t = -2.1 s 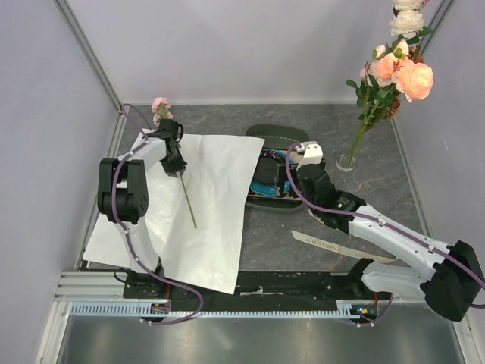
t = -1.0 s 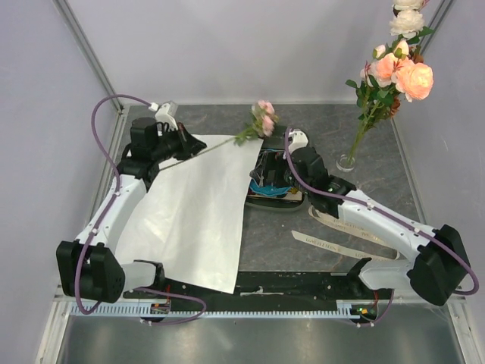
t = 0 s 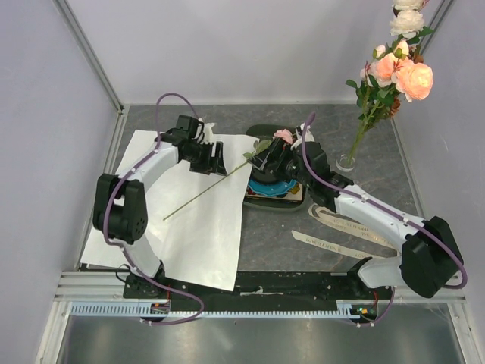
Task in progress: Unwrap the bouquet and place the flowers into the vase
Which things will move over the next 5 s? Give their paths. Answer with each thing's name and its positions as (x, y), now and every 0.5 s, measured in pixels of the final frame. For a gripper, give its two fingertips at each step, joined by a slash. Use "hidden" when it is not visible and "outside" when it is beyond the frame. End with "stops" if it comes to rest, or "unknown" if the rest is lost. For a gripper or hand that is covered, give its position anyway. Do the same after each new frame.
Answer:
pink long-stemmed flower: (238, 167) (238, 164) (246, 152) (256, 144) (263, 145) (263, 113) (366, 62) (438, 97) (453, 109) (451, 90) (448, 74)
robot's left gripper: (211, 173)/(225, 174) (221, 188)/(224, 188) (229, 177)/(229, 177) (240, 173)/(240, 173) (243, 174)/(243, 174) (241, 171)/(245, 174) (219, 153)/(232, 161) (220, 154)/(234, 161) (222, 156)/(235, 163) stops
robot's right gripper: (250, 160)/(267, 168) (264, 161)/(281, 168) (256, 169)/(273, 177) (253, 155)/(265, 163) (255, 150)/(260, 154) (251, 133)/(251, 133) (297, 77)/(297, 77) (447, 114)/(447, 114) (421, 125)/(421, 125) (432, 92)/(432, 92) (439, 73)/(439, 73)

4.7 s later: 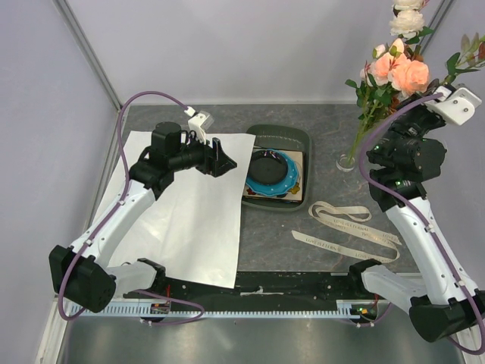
pink long-stemmed flower: (450, 77) (446, 72) (441, 68) (438, 66) (435, 64) (432, 61) (428, 59) (423, 60) (418, 67) (410, 81) (406, 90)
peach rose stem: (385, 91) (383, 89) (381, 88) (380, 88) (379, 87) (377, 86) (375, 85) (373, 85) (370, 86) (367, 84) (367, 81)
white flower stem: (392, 61) (392, 61) (392, 61) (392, 61) (392, 61) (392, 61) (392, 61) (392, 61) (394, 61) (407, 64) (416, 66)
robot's right gripper: (440, 79)/(440, 79) (438, 70)/(438, 70) (429, 73)/(429, 73) (430, 74)/(430, 74) (426, 70)/(426, 70) (424, 68)/(424, 68) (416, 66)/(416, 66) (407, 70)/(407, 70) (393, 89)/(393, 89) (381, 108)/(381, 108) (380, 109)/(380, 109)

